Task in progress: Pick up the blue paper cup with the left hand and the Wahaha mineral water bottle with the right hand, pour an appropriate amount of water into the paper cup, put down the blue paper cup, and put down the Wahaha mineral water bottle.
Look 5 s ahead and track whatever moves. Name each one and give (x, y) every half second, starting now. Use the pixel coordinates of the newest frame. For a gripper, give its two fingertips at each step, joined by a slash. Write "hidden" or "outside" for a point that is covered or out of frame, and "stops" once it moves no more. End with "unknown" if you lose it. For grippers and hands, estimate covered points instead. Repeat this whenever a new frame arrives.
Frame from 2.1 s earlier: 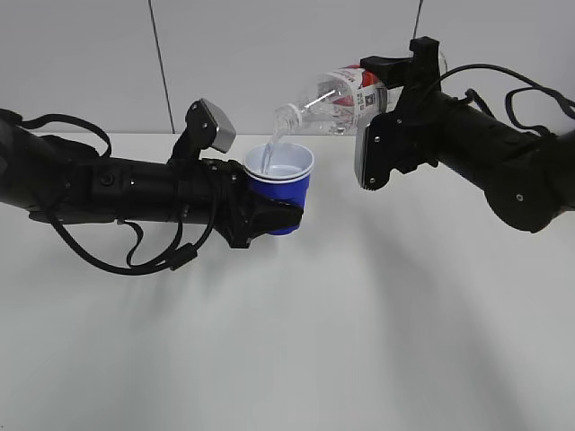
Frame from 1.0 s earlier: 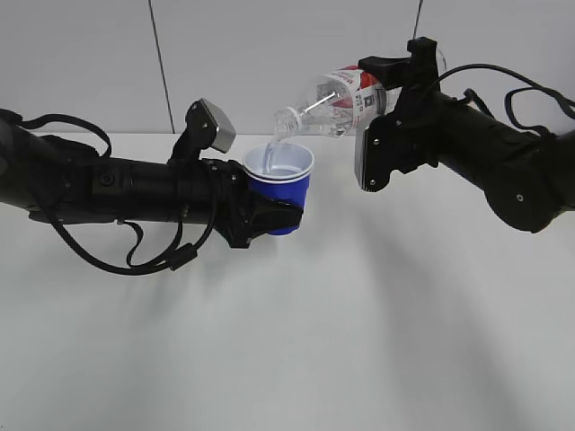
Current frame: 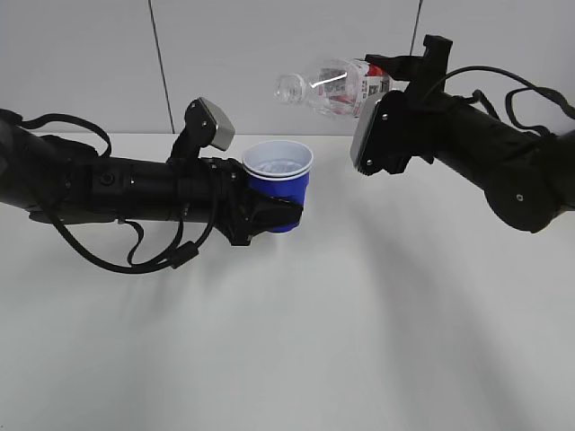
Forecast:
blue paper cup: (279, 185) (261, 159) (243, 134) (228, 126) (201, 123) (176, 141) (163, 154) (159, 158) (160, 183) (161, 202) (161, 202)
clear water bottle with red label: (360, 88) (388, 74) (416, 60) (428, 60) (429, 61) (429, 66) (430, 78) (430, 96) (423, 120) (417, 135) (415, 137)
robot's left gripper: (288, 194)/(302, 212) (285, 179)/(301, 196) (255, 141)/(275, 151) (240, 136)/(261, 145) (210, 131)/(234, 137) (176, 153)/(203, 159) (165, 163)/(192, 169) (165, 170)/(191, 175) (162, 189)/(188, 193) (163, 210)/(188, 216) (163, 210)/(188, 216)
robot's right gripper: (362, 97)/(374, 56) (379, 59)/(414, 26) (401, 58)/(442, 36) (408, 74)/(448, 54) (409, 74)/(450, 54) (409, 76)/(450, 57) (407, 93)/(447, 76) (406, 108)/(445, 99) (394, 145)/(430, 136) (391, 147)/(426, 137) (390, 147)/(425, 137)

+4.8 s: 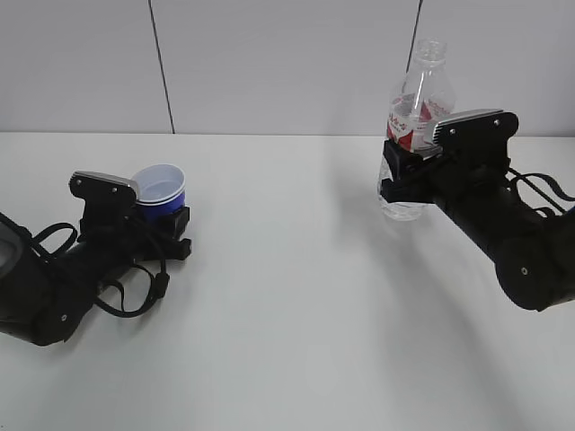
clear water bottle with red label: (416, 135) (414, 143) (414, 147) (414, 149) (414, 149) (412, 150) (410, 150) (407, 146) (404, 143) (397, 141) (382, 145)
robot's left gripper: (163, 210)/(188, 216) (158, 209)/(193, 217) (151, 221)/(188, 229) (122, 214)/(163, 224) (80, 173)/(126, 193) outside/(30, 188) outside outside stops
robot's right gripper: (390, 147)/(426, 137) (388, 157)/(424, 146) (389, 161)/(425, 150) (389, 161)/(424, 150) (389, 161)/(424, 150) (387, 162)/(422, 150) (386, 162)/(421, 151) (386, 162)/(421, 151) (383, 162)/(418, 151) (373, 143)/(408, 131) (361, 160)/(393, 148)

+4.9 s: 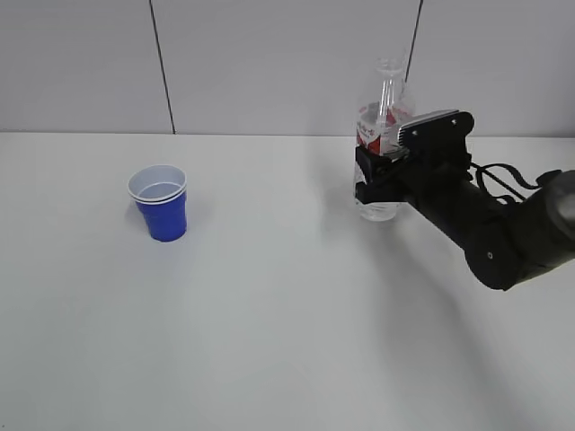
clear water bottle with red label: (383, 144) (381, 151) stops
robot's right gripper: (362, 152)/(394, 140) (360, 163)/(392, 152) (360, 167)/(391, 156) (357, 168)/(391, 158) (350, 185)/(390, 171) (362, 193)/(404, 179) (385, 194)/(430, 178) (419, 186)/(471, 168) (454, 159)/(511, 139) (525, 178)/outside outside

